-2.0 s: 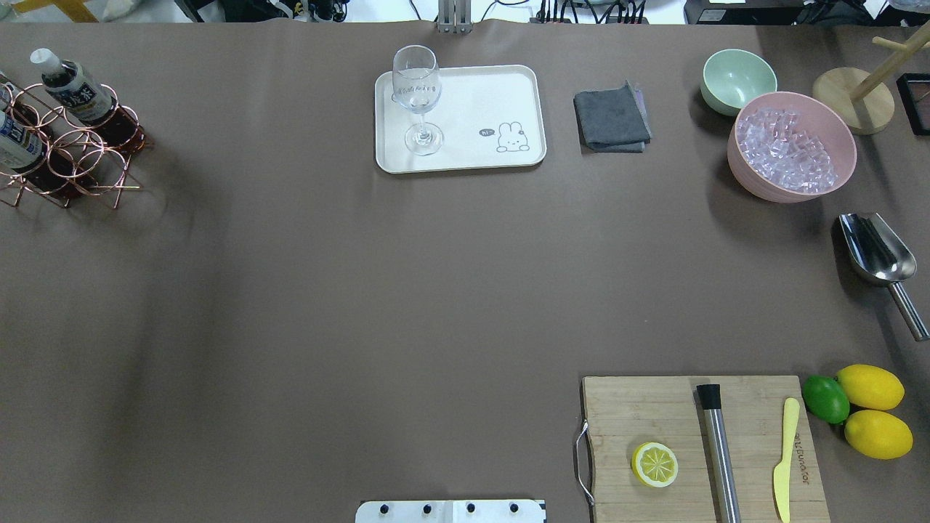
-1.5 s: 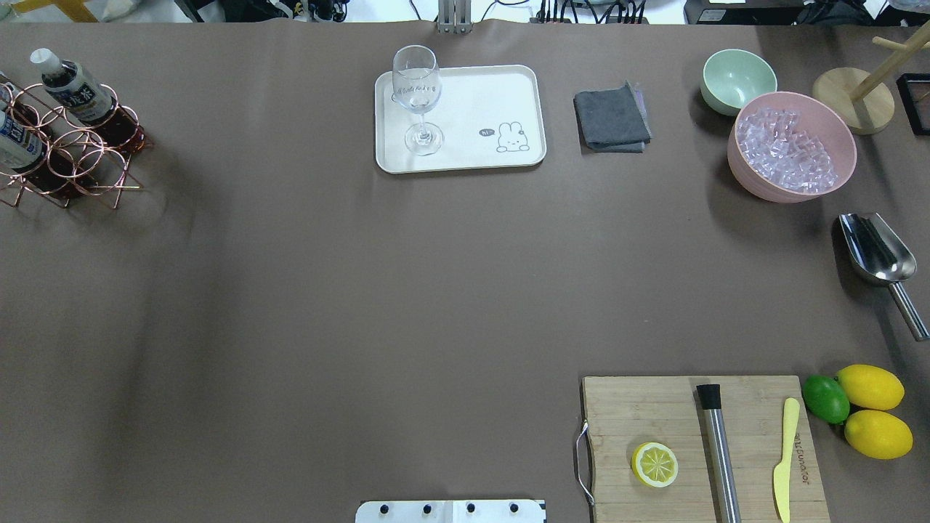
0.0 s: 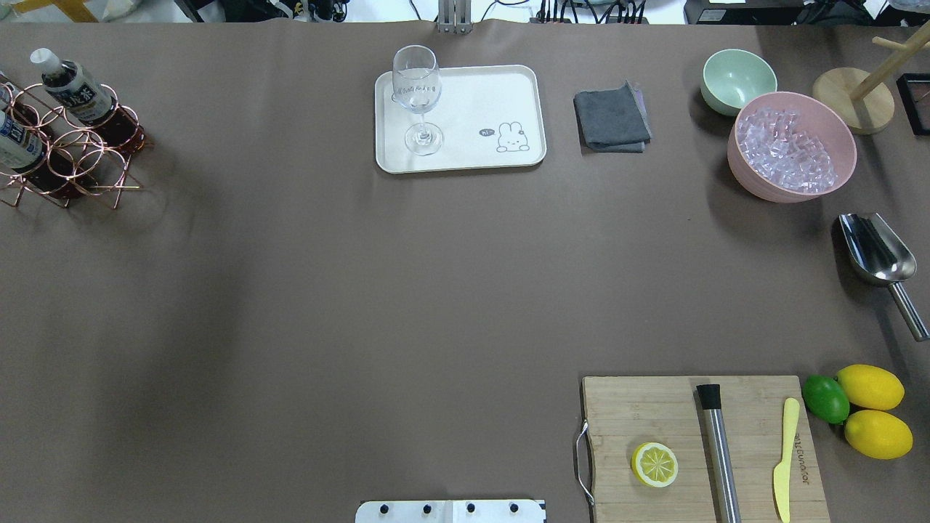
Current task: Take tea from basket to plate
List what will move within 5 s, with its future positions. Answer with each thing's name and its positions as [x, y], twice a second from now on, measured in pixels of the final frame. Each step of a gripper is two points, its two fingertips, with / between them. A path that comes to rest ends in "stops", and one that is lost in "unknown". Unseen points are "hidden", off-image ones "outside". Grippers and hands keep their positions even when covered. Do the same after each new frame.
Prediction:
robot's right gripper: outside outside [847, 115]/[903, 111] [789, 104]/[842, 100] [790, 96]/[840, 85] [797, 104]/[846, 91] stops

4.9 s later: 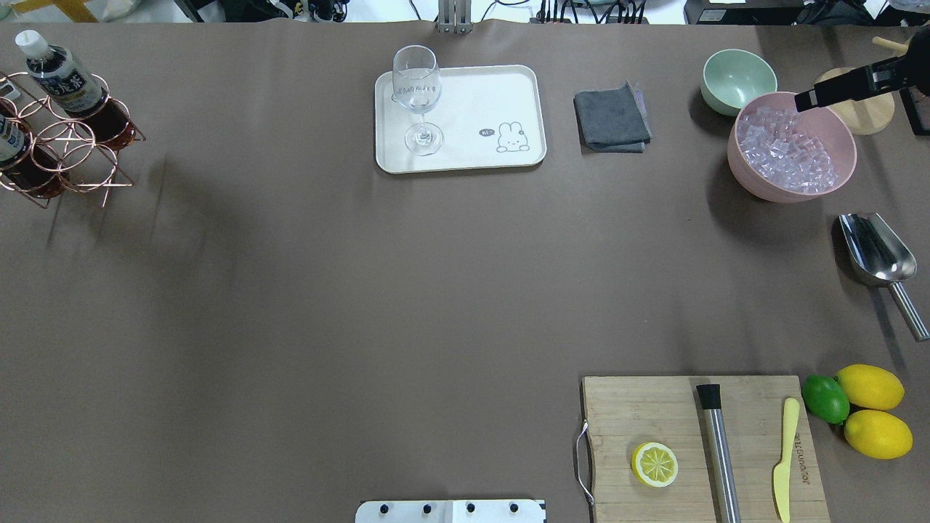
copper wire basket: [38, 128] [59, 133] [109, 128] [165, 154] [229, 166] [266, 185] [306, 207] [356, 233] [408, 263] [427, 263] [442, 276]
tea bottle with white cap: [80, 92] [109, 96] [169, 90] [227, 115] [285, 123] [325, 145] [366, 167] [412, 189] [462, 220] [481, 222] [494, 237]
tea bottle with white cap: [12, 145] [30, 147] [92, 145] [151, 169] [217, 184] [257, 206] [301, 229] [354, 254] [403, 286] [423, 286] [438, 304]
tea bottle with white cap: [1, 112] [6, 109] [45, 92] [97, 111] [162, 128] [206, 153] [249, 178] [290, 200] [340, 233] [358, 231] [374, 249]
robot's left gripper: outside outside outside [84, 35]/[83, 52] [152, 71]/[151, 88] [198, 89]/[197, 107] [262, 128]/[263, 146] [325, 160]/[327, 178] [377, 175]/[379, 192] [411, 195]/[414, 213] [428, 205]/[431, 222]
robot's right gripper: [798, 104]/[847, 92] [798, 104]/[847, 92] [797, 104]/[846, 92] [789, 99]/[838, 86] [757, 86]/[802, 70] [728, 71]/[772, 51] [713, 63]/[755, 40] [683, 73]/[723, 46] [612, 112]/[654, 88] [563, 147]/[606, 122] [541, 160]/[585, 135]

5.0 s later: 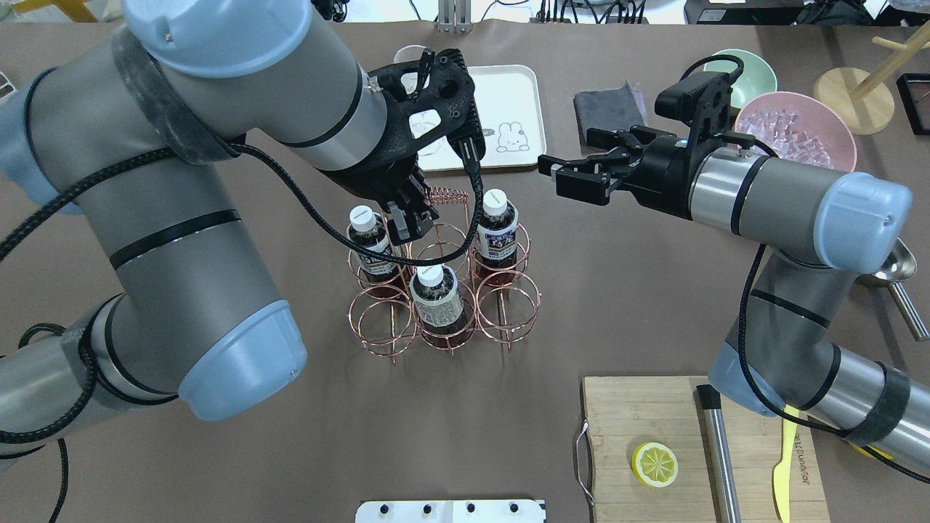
robot's right gripper: [539, 161]/[584, 136] [519, 160]/[566, 135] [498, 169]/[548, 144] [480, 196]/[531, 170] [475, 215]/[525, 181] [478, 213]/[524, 178] [484, 203]/[515, 179] [483, 201]/[514, 178] [483, 202]/[514, 179] [482, 204]/[513, 181] [474, 218]/[505, 194]

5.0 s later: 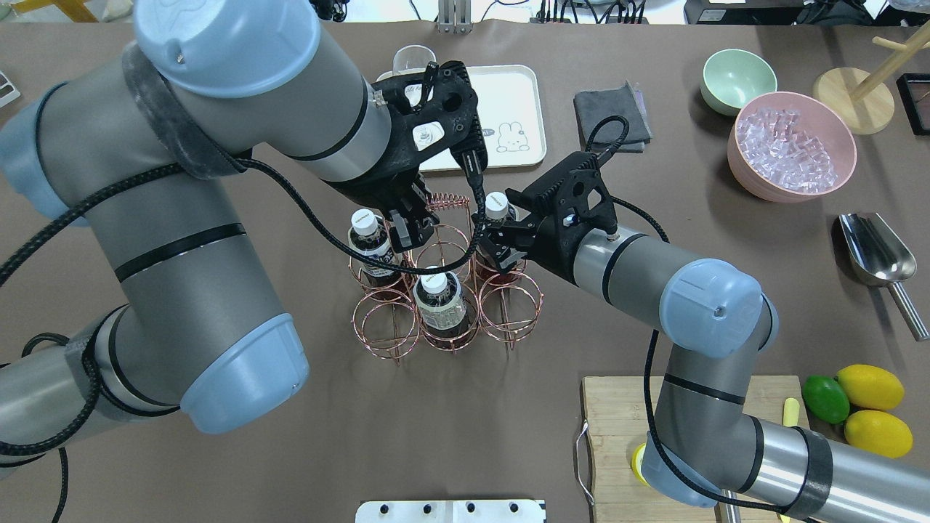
tea bottle with white cap: [497, 238] [497, 239] [497, 240] [497, 240] [498, 237] [505, 221] [521, 191] [549, 156] [555, 121] [550, 84] [523, 57]
robot's right gripper: [474, 218]/[505, 195] [476, 216]/[500, 196] [478, 213]/[495, 198] [474, 214]/[492, 197] [476, 212]/[494, 194] [490, 191]/[508, 172] [512, 158]/[531, 140] [552, 113]/[571, 95] [570, 80]/[590, 63] [545, 29]/[565, 16] outside

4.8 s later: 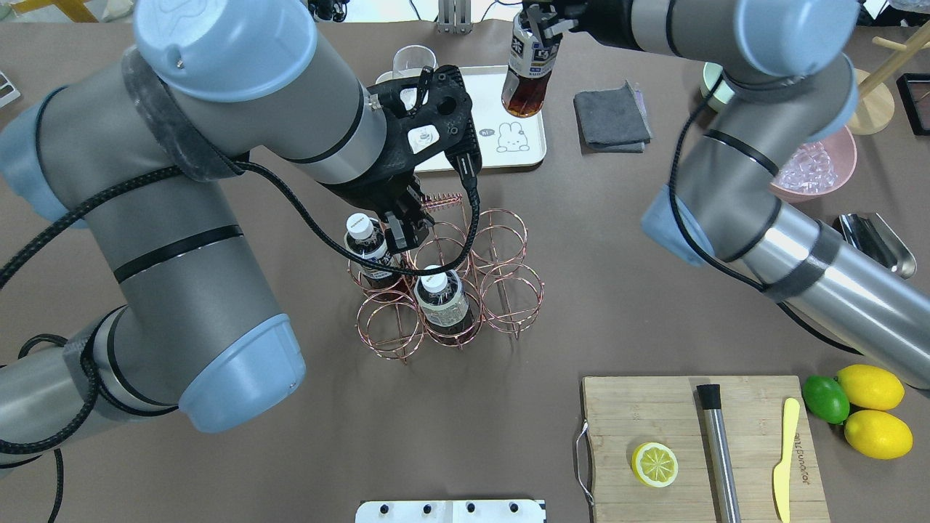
copper wire basket: [449, 276] [449, 276] [449, 276] [445, 273] [424, 244] [379, 201] [279, 162] [177, 147] [107, 152] [66, 156] [48, 156]
tea bottle with white cap: [532, 61] [514, 52] [511, 55] [507, 69] [503, 76] [499, 80] [497, 82] [496, 83] stops
tea bottle with white cap: [445, 304] [445, 304] [445, 304] [440, 300] [419, 272] [374, 229] [270, 186] [164, 169] [89, 173] [39, 177] [16, 173]
tea bottle with white cap: [375, 254] [375, 254] [375, 254] [372, 252] [352, 222] [311, 178] [210, 136] [98, 121] [28, 130] [3, 135] [2, 135]
robot's left gripper: [424, 212]/[427, 230] [422, 213]/[425, 231] [421, 214]/[424, 231] [417, 208]/[420, 225] [395, 176]/[399, 194] [335, 127]/[338, 144] [207, 68]/[207, 85] [71, 44]/[74, 60] outside outside outside
robot's right gripper: [524, 5]/outside outside [501, 7]/outside [499, 23]/[516, 13] [491, 24]/[509, 14] [487, 35]/[505, 26] [484, 40]/[501, 30] [482, 38]/[500, 29] [483, 44]/[500, 34] stops

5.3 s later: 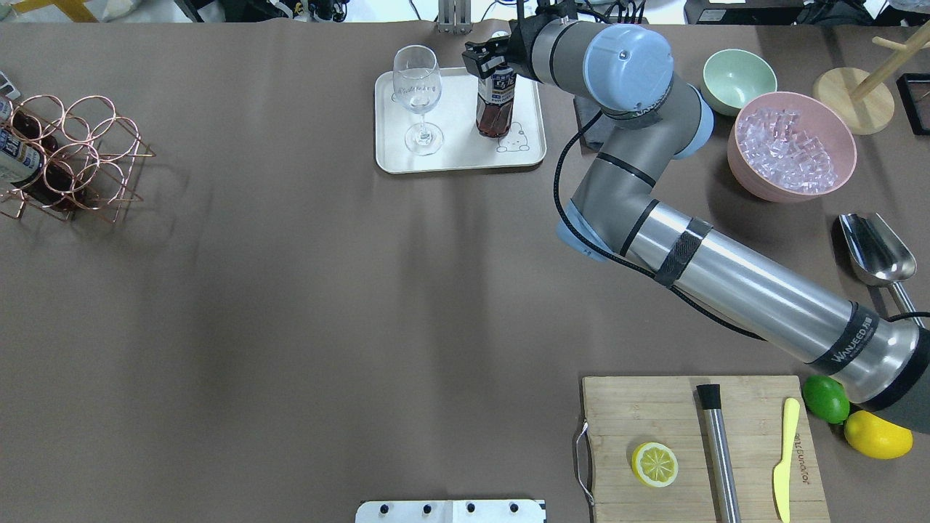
robot's right gripper: [469, 48]/[508, 27] [469, 44]/[520, 18] [548, 62]/[602, 36] [694, 102]/[749, 88] [864, 97]/outside outside outside outside outside outside outside

